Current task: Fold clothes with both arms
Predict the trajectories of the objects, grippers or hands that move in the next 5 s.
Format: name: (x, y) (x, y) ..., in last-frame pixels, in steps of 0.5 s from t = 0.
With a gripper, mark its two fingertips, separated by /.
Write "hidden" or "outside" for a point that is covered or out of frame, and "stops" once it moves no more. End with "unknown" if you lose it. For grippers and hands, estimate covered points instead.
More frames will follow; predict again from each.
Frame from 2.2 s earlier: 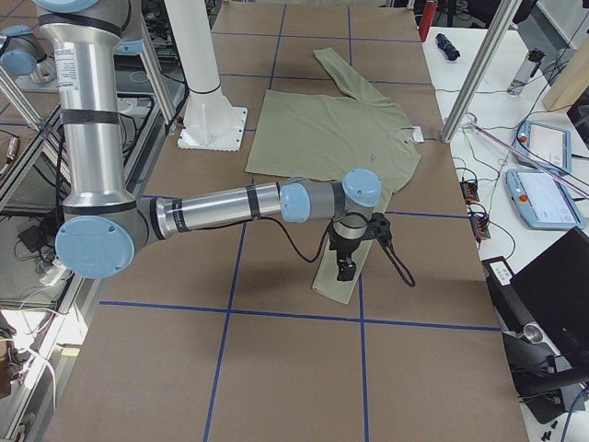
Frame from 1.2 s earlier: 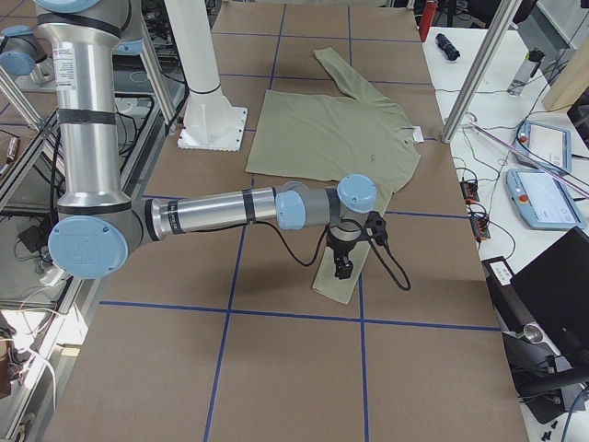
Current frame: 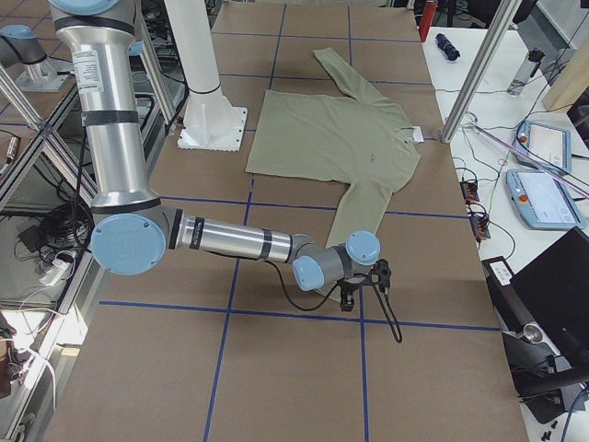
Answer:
olive green long-sleeve shirt: (339, 150) (339, 150) (339, 150) (339, 150) (339, 150) (338, 148) (337, 144) (337, 140) (336, 137) stops
robot's left gripper: outside outside outside outside outside outside outside outside outside outside (342, 1)/(338, 6)
robot's right gripper: (344, 281)/(344, 306) (352, 284)/(351, 306) (350, 287)/(349, 308) (348, 291)/(347, 309) (346, 297)/(345, 306) (349, 289)/(349, 289) (355, 220)/(354, 221) (351, 138)/(351, 138) (349, 82)/(349, 83) (344, 77)/(343, 78) (347, 63)/(342, 78)

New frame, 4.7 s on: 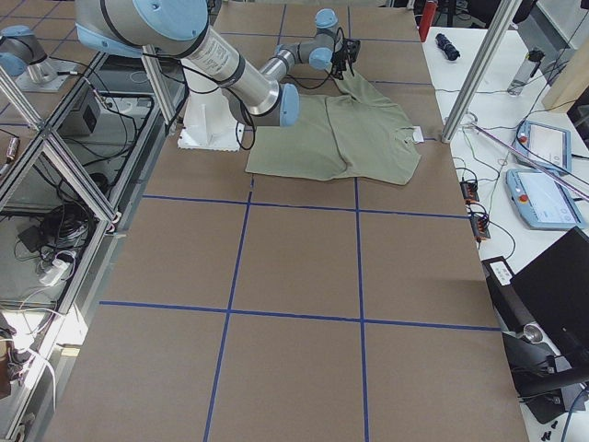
robot's left gripper: outside (343, 11)/(340, 16) (337, 38)/(336, 43) (332, 46)/(331, 51) (331, 47)/(330, 52) (330, 48)/(329, 52) (330, 49)/(330, 49) (335, 45)/(335, 45) (356, 62)/(356, 62) (365, 118)/(365, 118) (354, 140)/(361, 139)
robot's right gripper: (344, 73)/(342, 79) (350, 64)/(345, 81) (365, 95)/(357, 114) (367, 110)/(358, 130) (367, 110)/(358, 131) (367, 109)/(358, 130) (366, 107)/(358, 128) (368, 112)/(359, 133) (375, 138)/(368, 162) (381, 155)/(375, 179) (383, 156)/(376, 181)

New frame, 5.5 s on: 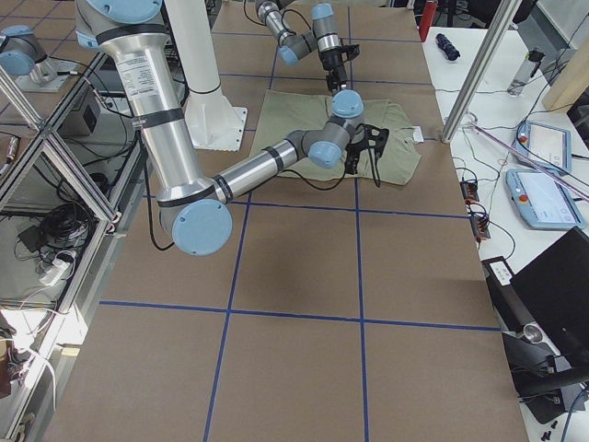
robot's left gripper: (340, 109)/(347, 104) (332, 82)/(336, 80) (332, 76)/(334, 75) (331, 77)/(334, 76) (331, 77)/(334, 76) (331, 77)/(334, 76) (328, 78)/(332, 78) (299, 86)/(303, 89) (274, 86)/(278, 92) (268, 88)/(271, 95) (269, 90)/(271, 96)
robot's right gripper: (369, 152)/(361, 175) (318, 141)/(308, 159) (275, 145)/(262, 160) (261, 158)/(247, 170) (256, 164)/(243, 175) (251, 169)/(247, 172) (249, 163)/(248, 164) (249, 159)/(248, 160) stops

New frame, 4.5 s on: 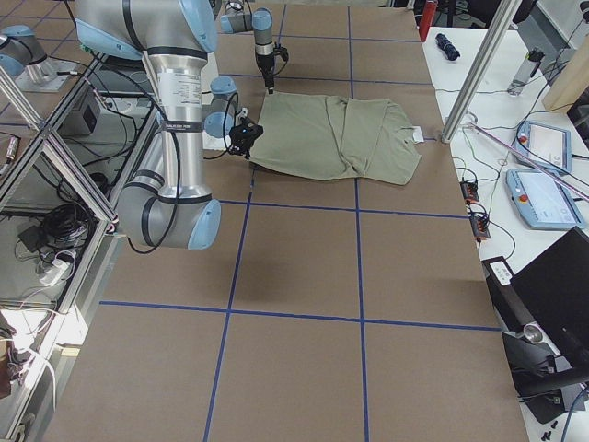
olive green long-sleeve shirt: (333, 136) (333, 136) (332, 136) (328, 135) (324, 134) (334, 135) (344, 137) (355, 138) (361, 139) stops
robot's left gripper: (268, 89)/(271, 95) (269, 90)/(271, 96) (269, 94)/(270, 95) (265, 91)/(265, 92) (255, 84)/(255, 84) (262, 78)/(262, 78) (309, 80)/(309, 80) (351, 75)/(352, 75) (377, 87)/(378, 87) (383, 91)/(383, 91) (378, 84)/(380, 87)
robot's right gripper: (248, 158)/(248, 159) (248, 158)/(248, 159) (248, 158)/(248, 158) (244, 154)/(244, 155) (239, 152)/(238, 152) (255, 146)/(255, 147) (301, 146)/(301, 147) (361, 158)/(360, 159) (391, 167)/(391, 167) (394, 167)/(393, 169) (384, 154)/(376, 167)

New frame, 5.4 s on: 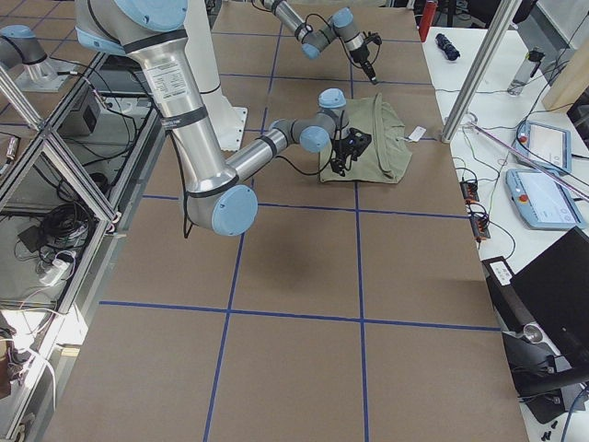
olive green long-sleeve shirt: (364, 139) (364, 139) (363, 139) (361, 139) (345, 145) (311, 152) (284, 157) (284, 157) (284, 157) (284, 157) (300, 151)
robot's left gripper: (374, 83)/(376, 85) (373, 84)/(375, 86) (373, 84)/(375, 86) (372, 84)/(374, 87) (370, 83)/(372, 85) (355, 80)/(358, 81) (340, 86)/(343, 86) (316, 100)/(322, 103) (307, 106)/(312, 110) (306, 109)/(310, 111) (322, 105)/(323, 105)
robot's right gripper: (358, 161)/(348, 175) (340, 165)/(327, 178) (331, 174)/(320, 184) (324, 178)/(323, 178) (293, 166)/(292, 166) (229, 152)/(228, 153) (217, 146)/(210, 152) (268, 135)/(251, 149) (304, 138)/(289, 153) stops

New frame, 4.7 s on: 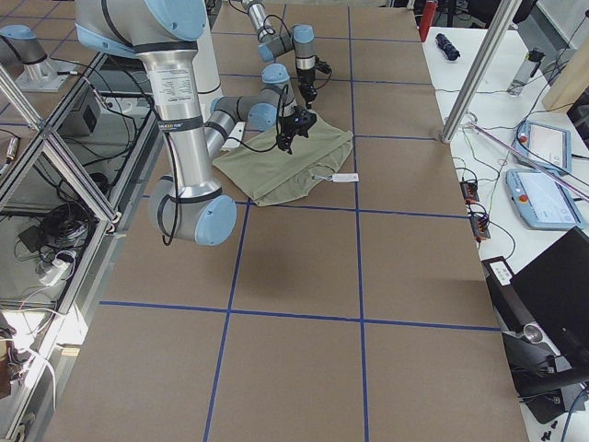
olive green long-sleeve shirt: (284, 157) (308, 148) (333, 138) (351, 131) stops
robot's left gripper: (308, 109)/(310, 111) (339, 99)/(340, 99) (397, 95)/(397, 95) (403, 87)/(406, 88) (375, 72)/(380, 72) (368, 68)/(373, 69) stops
robot's right gripper: (306, 138)/(291, 153) (305, 138)/(290, 153) (305, 138)/(290, 153) (306, 136)/(291, 151) (308, 128)/(296, 144) (293, 124)/(290, 141) (285, 126)/(293, 137) (288, 131)/(294, 137) (288, 132)/(296, 137) (293, 132)/(293, 132) (296, 136)/(296, 136)

